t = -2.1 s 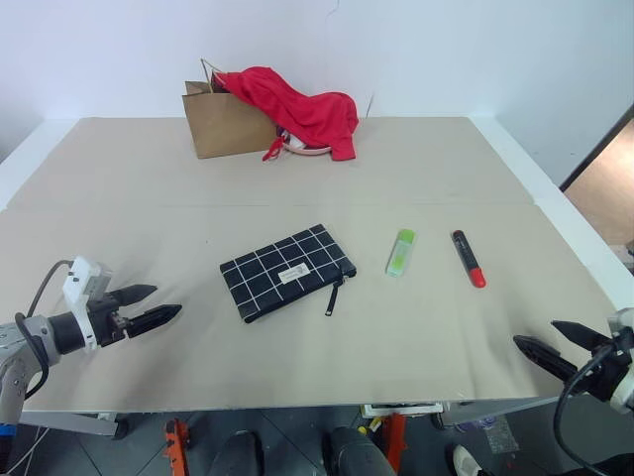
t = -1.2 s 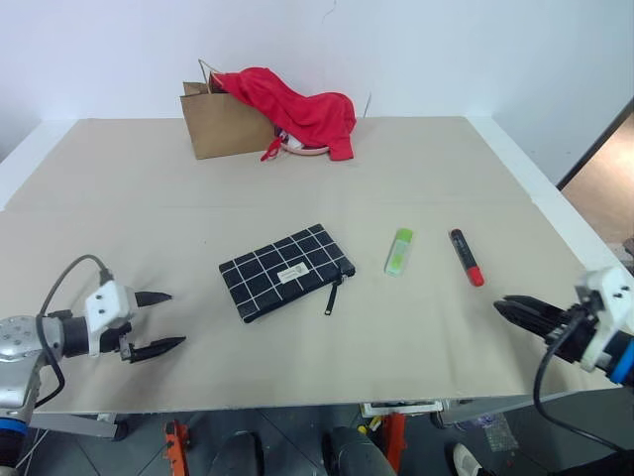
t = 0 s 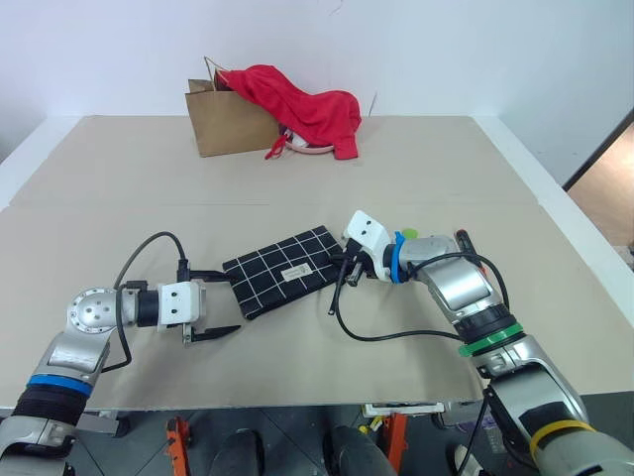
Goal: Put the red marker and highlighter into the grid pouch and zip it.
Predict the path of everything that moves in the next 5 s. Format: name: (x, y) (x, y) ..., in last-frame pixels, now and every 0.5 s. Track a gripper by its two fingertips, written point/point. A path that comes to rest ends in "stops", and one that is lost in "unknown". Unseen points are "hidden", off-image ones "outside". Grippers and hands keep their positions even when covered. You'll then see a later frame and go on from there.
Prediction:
black grid pouch: (287, 273) (287, 273) (288, 270) (291, 260) (298, 228) (300, 228) (305, 228) (304, 229) (303, 231) (307, 234) (308, 233)
left gripper: (239, 277)/(242, 325) (261, 266)/(271, 312) (270, 275)/(276, 302) (276, 277)/(279, 283) (279, 237)/(282, 242) (281, 237)/(284, 242) (284, 237)/(287, 242) stops
right gripper: (330, 257)/(328, 261) (328, 263)/(326, 267) (327, 254)/(322, 263) (336, 233)/(324, 249) (375, 192)/(349, 213) (368, 217)/(345, 235) (341, 223)/(332, 238) (335, 234)/(333, 238) (296, 239)/(294, 243) (266, 262)/(265, 267) (328, 249)/(315, 285)

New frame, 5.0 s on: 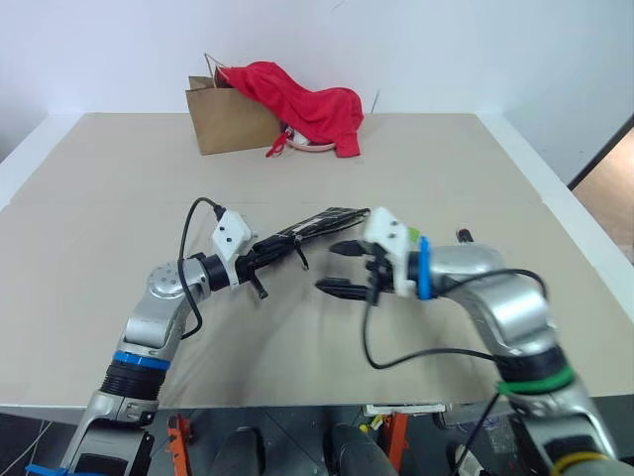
black grid pouch: (308, 233) (309, 235) (312, 235) (309, 238) (305, 245) (305, 246) (304, 247) (304, 245) stops
red and black marker: (469, 258) (469, 258) (471, 256) (461, 245) (407, 218) (370, 229) (333, 240) (306, 245) (309, 241) (307, 240) hidden
left gripper: (288, 239)/(291, 244) (288, 243)/(291, 248) (291, 243)/(294, 248) (287, 245)/(290, 250) (283, 254)/(286, 259) (285, 253)/(288, 258) (287, 251)/(290, 256) (288, 250)/(291, 255) (288, 249)/(291, 254) stops
right gripper: (328, 249)/(315, 285) (460, 238)/(433, 256) (478, 256)/(458, 270) (470, 254)/(463, 261) (423, 218)/(418, 232) (383, 226)/(379, 239) (342, 234)/(340, 247) (326, 229)/(325, 249) (358, 210)/(354, 242) (404, 242)/(382, 258) (405, 250)/(378, 259)

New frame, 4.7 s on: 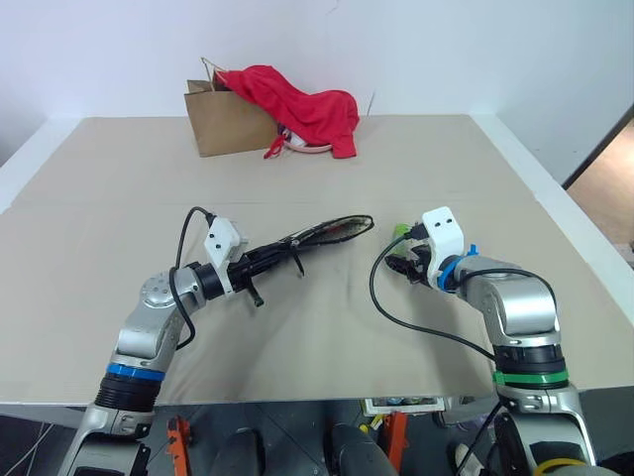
green highlighter: (400, 249) (396, 246) (383, 241) (411, 184) (389, 228) (384, 241) (364, 251) (343, 258) (345, 248) (331, 247) (319, 245)
left gripper: (285, 246)/(288, 251) (284, 245)/(287, 250) (284, 247)/(287, 251) (284, 247)/(287, 252) (286, 247)/(289, 252) (291, 251)/(294, 256) (292, 255)/(295, 260) (291, 257)/(294, 263) (291, 252)/(294, 258) stops
right gripper: (410, 249)/(383, 259) (402, 251)/(374, 259) (395, 251)/(377, 258) (431, 199)/(415, 209) (415, 227)/(408, 247) (410, 235)/(406, 256) (382, 241)/(381, 262) (356, 246)/(357, 266) (371, 235)/(369, 258) (344, 234)/(343, 255) (359, 211)/(352, 248)

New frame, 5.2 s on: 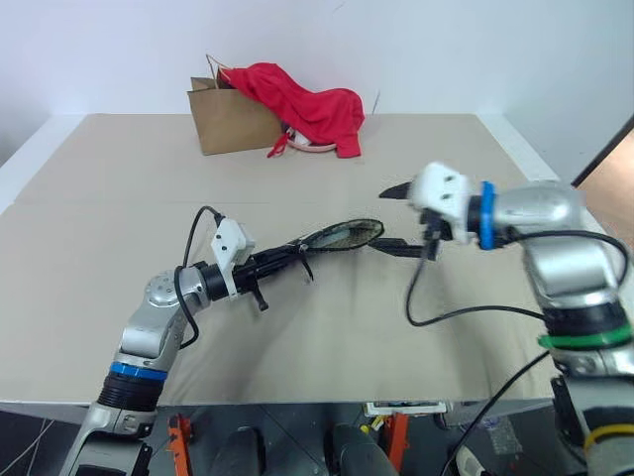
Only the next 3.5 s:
black grid pouch: (314, 246) (311, 235) (312, 234) (313, 233) (314, 237) (313, 237) (319, 254) (324, 275)
left gripper: (292, 249)/(295, 254) (286, 238)/(289, 243) (288, 237)/(291, 242) (290, 237)/(293, 242) (289, 240)/(292, 245) (287, 241)/(290, 246) (291, 247)/(295, 265) (296, 253)/(302, 291)
right gripper: (378, 195)/(367, 243) (352, 276)/(337, 313) (325, 260)/(317, 280) (306, 250)/(304, 254) (374, 233)/(371, 237) (397, 232)/(382, 248) (427, 238)/(404, 266) (453, 242)/(428, 271)

